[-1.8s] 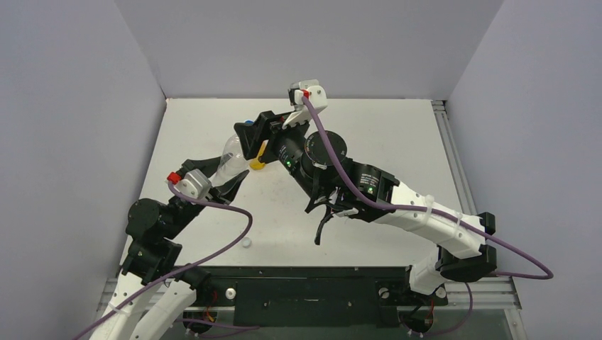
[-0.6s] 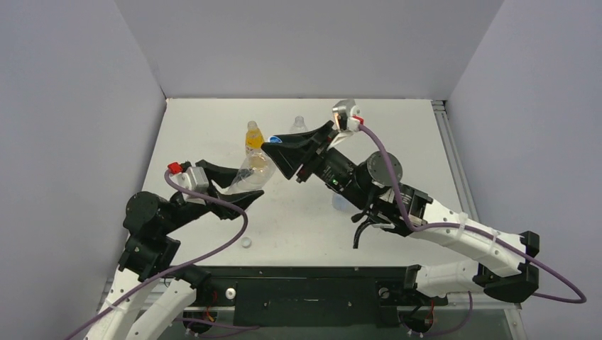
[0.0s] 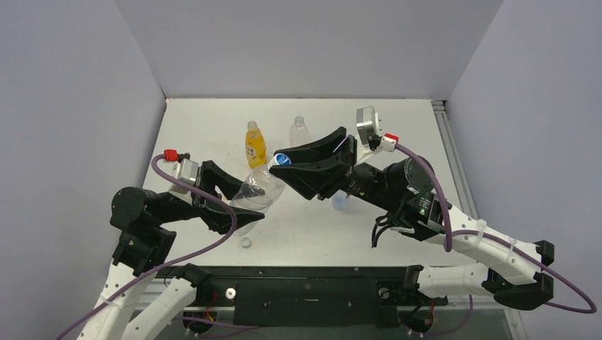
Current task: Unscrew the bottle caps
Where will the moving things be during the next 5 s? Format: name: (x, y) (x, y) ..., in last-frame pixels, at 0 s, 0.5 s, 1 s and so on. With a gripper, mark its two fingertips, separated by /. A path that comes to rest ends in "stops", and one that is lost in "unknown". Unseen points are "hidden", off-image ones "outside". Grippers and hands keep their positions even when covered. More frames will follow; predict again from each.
large clear plastic bottle: (256, 194) (247, 175) (239, 168) (235, 168) (237, 167) (247, 176) (257, 192) (259, 197) (251, 179) (244, 169) (236, 163)
blue-topped white bottle cap: (281, 161) (269, 141) (261, 132) (256, 131) (258, 131) (271, 143) (282, 157) (285, 163) (274, 143) hidden hidden
robot's left gripper: (264, 197)/(264, 213) (256, 173)/(261, 188) (247, 161)/(256, 174) (245, 162)/(254, 175) (244, 161)/(254, 175) (258, 173)/(264, 188) (268, 198)/(266, 214) (268, 201)/(266, 217) (265, 182)/(267, 198) (243, 154)/(254, 166) (235, 153)/(246, 164)
robot's right gripper: (271, 164)/(273, 156) (253, 146)/(278, 129) (233, 134)/(265, 123) (233, 131)/(253, 126) (242, 129)/(251, 127) (257, 141)/(263, 136) (265, 167)/(266, 158) (268, 169)/(268, 160) (263, 142)/(279, 118) (247, 125)/(276, 114) (233, 125)/(254, 122)

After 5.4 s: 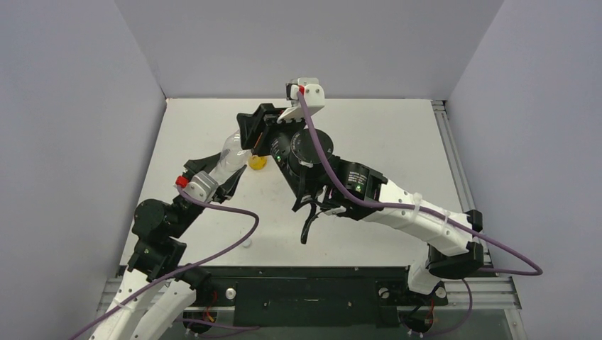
large clear plastic bottle: (229, 158) (229, 158) (237, 166) (247, 171) (251, 169) (250, 159) (246, 152) (245, 150) (242, 151) (247, 162) (253, 173)
blue-topped white bottle cap: hidden (250, 120) (261, 131) (288, 126) (302, 137) (288, 169) hidden hidden (272, 222) stops
robot's left gripper: (234, 153)/(245, 164) (234, 152)/(246, 162) (240, 159)/(251, 170) (257, 178)/(263, 192) (256, 173)/(262, 187) (258, 166)/(264, 179) (251, 157)/(258, 169) (250, 156)/(257, 167) (247, 155)/(255, 166) (257, 164)/(264, 175) (266, 183)/(269, 197)
robot's right gripper: (239, 115)/(252, 114) (239, 122)/(248, 122) (248, 131)/(255, 129) (290, 111)/(295, 107) (290, 140)/(295, 136) (277, 181)/(282, 177) (259, 199)/(265, 196) (252, 210)/(264, 204) (253, 187)/(274, 175) (284, 174)/(299, 148) (270, 177)/(282, 155)

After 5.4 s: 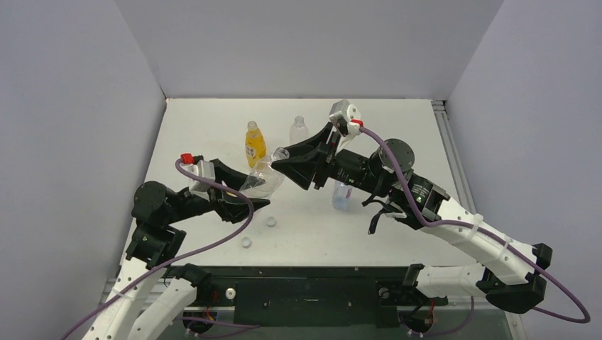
large clear plastic bottle: (259, 182) hidden hidden hidden hidden (335, 147) stops
robot's left gripper: (267, 186)/(269, 200) (264, 172)/(275, 198) (246, 167)/(266, 178) (230, 161)/(252, 171) stops
robot's right gripper: (272, 162)/(276, 155) (277, 151)/(282, 145) (327, 120)/(334, 118) (333, 124)/(339, 123) (334, 124)/(340, 123) (332, 125)/(342, 125) (329, 124)/(349, 123) (331, 124)/(356, 122) (337, 160)/(362, 158) (331, 178)/(347, 175) (337, 179)/(344, 178)

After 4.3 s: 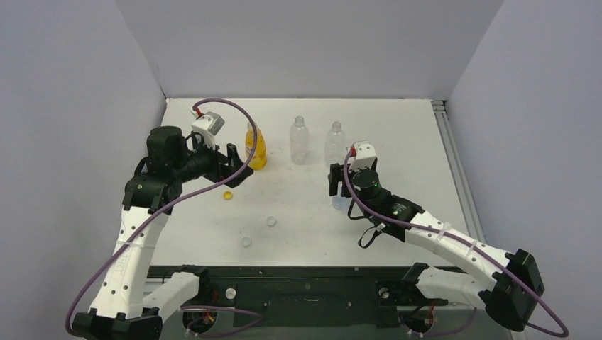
blue-topped white bottle cap: (245, 242) (245, 242) (245, 242) (245, 242) (243, 249) (234, 273) stops
small bluish labelled water bottle: (342, 191) (342, 191) (337, 192) (281, 189) (238, 218) (203, 225) (199, 218) (197, 214) (200, 207) (222, 180) (260, 189)
white water bottle cap: hidden hidden hidden (284, 166) hidden (179, 239) (176, 235) (173, 229) (177, 224) (206, 209) (263, 229)
robot's left gripper: (231, 160)/(253, 170) (231, 160)/(253, 171) (238, 162)/(256, 178) (247, 176)/(258, 205) (246, 189)/(257, 217) (211, 181)/(225, 204) (195, 214)/(205, 235) (194, 205)/(207, 224) (202, 205)/(207, 213) (223, 158)/(228, 167) (266, 192)/(267, 192)
robot's right gripper: (330, 175)/(350, 171) (336, 180)/(343, 178) (335, 174)/(341, 173) (286, 173)/(288, 171) (274, 183)/(277, 181) (276, 191)/(292, 183) (289, 191)/(305, 184) (287, 191)/(304, 184) (287, 191)/(302, 184) (284, 197)/(301, 183) (303, 197)/(314, 179)

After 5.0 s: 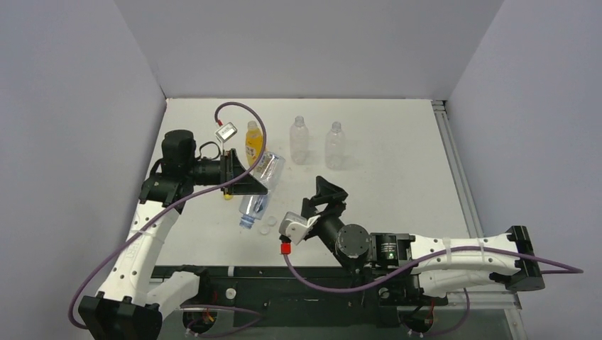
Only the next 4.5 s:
small bluish labelled water bottle: (261, 189) (263, 187) (260, 191) (255, 204) (261, 209) stops
robot's left gripper: (266, 191)/(267, 192) (268, 191)/(270, 190) (264, 191)/(269, 190) (248, 202)/(258, 210) (264, 191)/(276, 213) (254, 141)/(273, 164) (191, 168)/(217, 173) (201, 179)/(224, 183) (203, 178)/(227, 182) (209, 169)/(233, 172)
robot's right gripper: (303, 197)/(314, 179) (294, 204)/(304, 187) (290, 197)/(301, 180) (331, 186)/(352, 177) (354, 185)/(380, 182) (367, 174)/(396, 177) (423, 162)/(444, 180) (422, 172)/(442, 188) (417, 172)/(437, 185) (417, 168)/(439, 182)

